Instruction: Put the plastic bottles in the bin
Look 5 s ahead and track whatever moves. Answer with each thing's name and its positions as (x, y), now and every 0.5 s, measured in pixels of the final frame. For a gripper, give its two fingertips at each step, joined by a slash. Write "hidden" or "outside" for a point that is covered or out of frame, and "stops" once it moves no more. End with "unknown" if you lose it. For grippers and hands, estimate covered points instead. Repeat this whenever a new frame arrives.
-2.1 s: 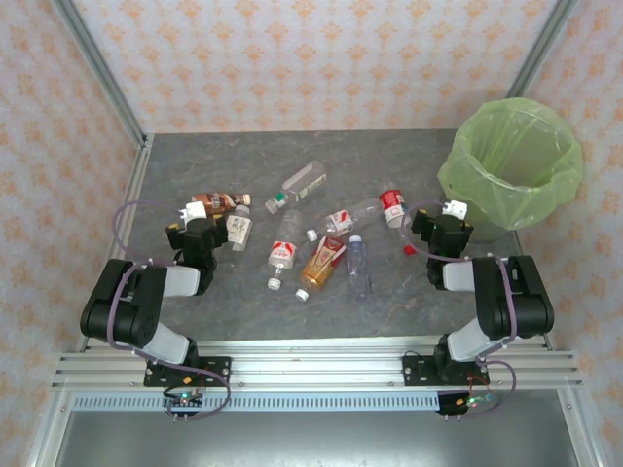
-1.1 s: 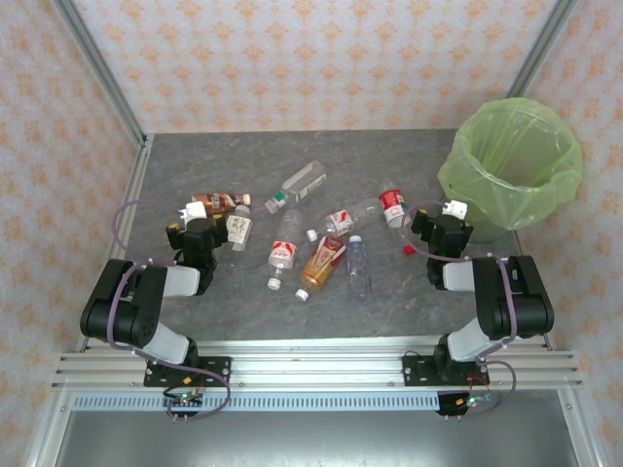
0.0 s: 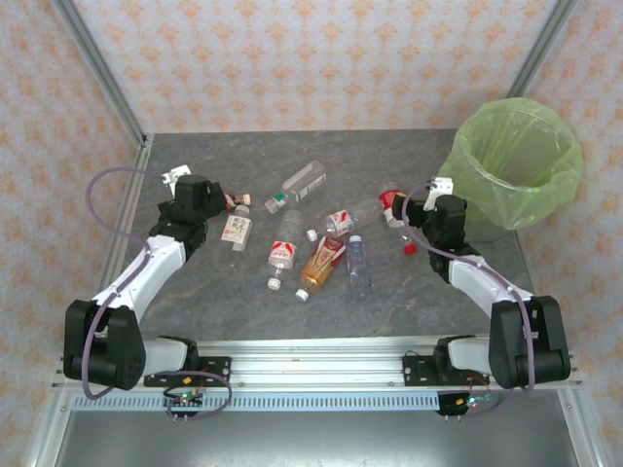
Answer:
square clear bottle with white label: (238, 228) hidden hidden hidden hidden (259, 199) (317, 205) (326, 210) (328, 209) (336, 203) (377, 166)
left gripper: (165, 206)/(219, 188) (217, 228)/(253, 236) (221, 237)/(256, 247) (224, 242)/(255, 250) (228, 243)/(251, 249) (246, 216)/(271, 219) (298, 216)/(320, 229) (307, 220)/(327, 235) (306, 219)/(328, 237) (295, 216)/(327, 243) (255, 209)/(309, 231)
right gripper: (398, 197)/(448, 199) (399, 186)/(445, 181) (398, 187)/(444, 180) (395, 188)/(441, 179) (387, 188)/(435, 176) (377, 182)/(424, 176) (344, 183)/(371, 193) (331, 189)/(353, 206) (323, 201)/(345, 215) (330, 200)/(348, 208) (373, 166)/(391, 166)

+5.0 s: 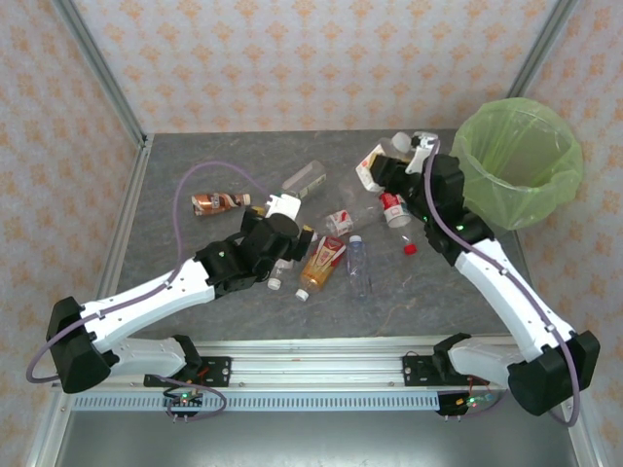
square clear bottle with white label: (377, 166) (446, 125) hidden hidden hidden hidden hidden hidden hidden hidden hidden
left gripper: (255, 209)/(309, 231) (246, 208)/(300, 228) (246, 208)/(302, 226) (246, 207)/(303, 226) (244, 209)/(300, 225) (235, 216)/(292, 222) (226, 220)/(285, 221) (227, 214)/(283, 217) (227, 195)/(274, 211) (203, 195)/(243, 198) (197, 216)/(221, 183)
right gripper: (373, 166)/(391, 166) (439, 125)/(455, 120) (490, 121)/(516, 122) (497, 139)/(529, 138) (492, 151)/(527, 147) (485, 153)/(531, 149) (484, 146)/(532, 141) (473, 142)/(521, 137) (435, 163)/(480, 159) (392, 185)/(428, 181) (360, 194)/(391, 187)

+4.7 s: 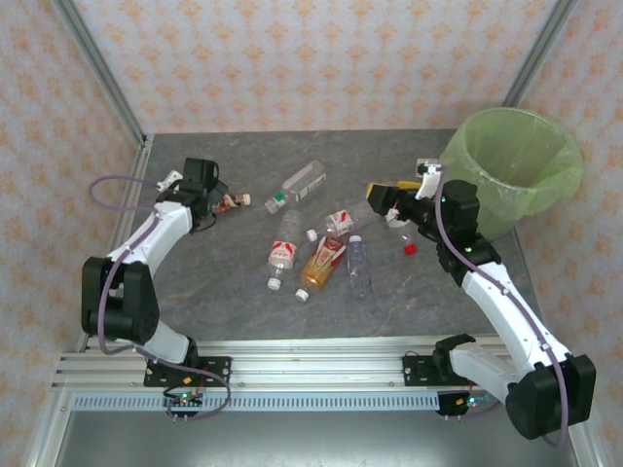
brown coffee bottle: (219, 202) (219, 202) (219, 202) (219, 198) (218, 202) (222, 198) (246, 191) (277, 187) (291, 184) (297, 184) (301, 186)
left gripper: (198, 208)/(226, 187) (196, 223)/(216, 179) (198, 224)/(216, 182) (202, 220)/(216, 183) (204, 216)/(218, 187) (207, 208)/(222, 183) (232, 195)/(247, 172) (268, 183)/(281, 162) (284, 178)/(295, 161) (290, 178)/(302, 162) (289, 169)/(307, 160)
right gripper: (370, 190)/(401, 184) (351, 198)/(382, 190) (352, 201)/(383, 192) (355, 202)/(385, 194) (356, 202)/(387, 194) (356, 199)/(386, 194) (337, 206)/(365, 203) (301, 217)/(327, 214) (290, 215)/(314, 209) (293, 213)/(311, 207) (295, 214)/(311, 207)

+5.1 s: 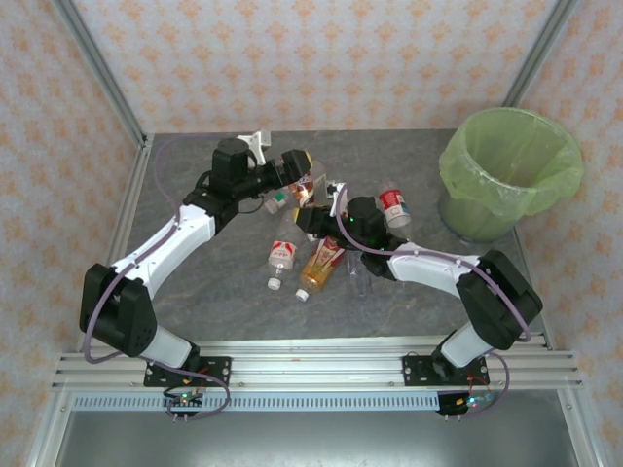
brown coffee bottle: (303, 186) (316, 187) (351, 167) (411, 125) (459, 111) (504, 116) (524, 136) (516, 175) hidden hidden hidden
left gripper: (287, 165)/(308, 159) (263, 160)/(289, 150) (245, 173)/(269, 160) (240, 179)/(265, 165) (242, 180)/(266, 168) (242, 183)/(266, 171) (243, 184)/(267, 172) (247, 184)/(270, 174) (251, 184)/(273, 176) (259, 188)/(279, 186) (269, 195)/(288, 198)
right gripper: (296, 214)/(311, 207) (311, 219)/(327, 212) (343, 199)/(362, 193) (395, 159)/(416, 155) (437, 145)/(459, 141) (478, 149)/(499, 144) (497, 151)/(525, 145) (485, 142)/(530, 135) (453, 139)/(497, 133) (398, 174)/(441, 167) (371, 199)/(413, 191)

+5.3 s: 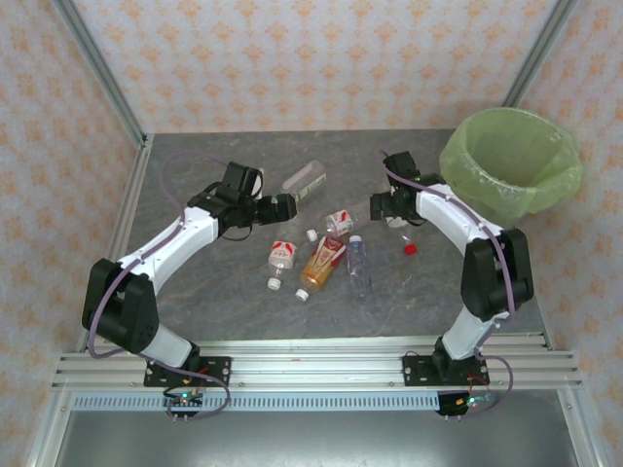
clear bottle with red cap: (397, 215) (399, 215) (400, 214) (401, 214) (401, 214) (403, 215) (404, 216) (406, 216) (403, 198) (411, 176) (449, 155)
right gripper: (374, 207)/(415, 198) (377, 205)/(416, 200) (380, 203)/(418, 201) (382, 203)/(419, 202) (382, 204)/(418, 202) (384, 204)/(417, 202) (388, 204)/(417, 202) (391, 203)/(416, 201) (391, 188)/(414, 187) (396, 168)/(424, 169) (432, 144)/(466, 150)

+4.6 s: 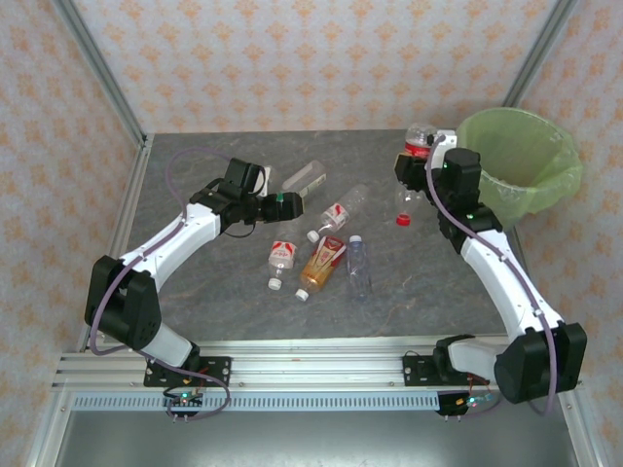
clear bottle with red cap: (414, 171) (458, 151) (503, 131) (532, 123) (535, 139) (520, 159) (501, 170) hidden hidden (482, 166) (482, 166)
left gripper: (280, 198)/(302, 203) (280, 199)/(302, 204) (280, 199)/(302, 204) (280, 199)/(302, 204) (280, 199)/(302, 204) (280, 202)/(301, 208) (277, 213)/(297, 218) (274, 229)/(293, 235) (274, 246)/(293, 253) (274, 255)/(295, 263) (275, 255)/(299, 264)
right gripper: (398, 163)/(426, 165) (441, 139)/(476, 146) (484, 115)/(525, 126) (512, 108)/(558, 120) (514, 127)/(562, 136) (506, 135)/(563, 151) (490, 129)/(554, 151) (452, 126)/(508, 133) (410, 136)/(460, 131) (391, 149)/(438, 142) (392, 152)/(440, 145)

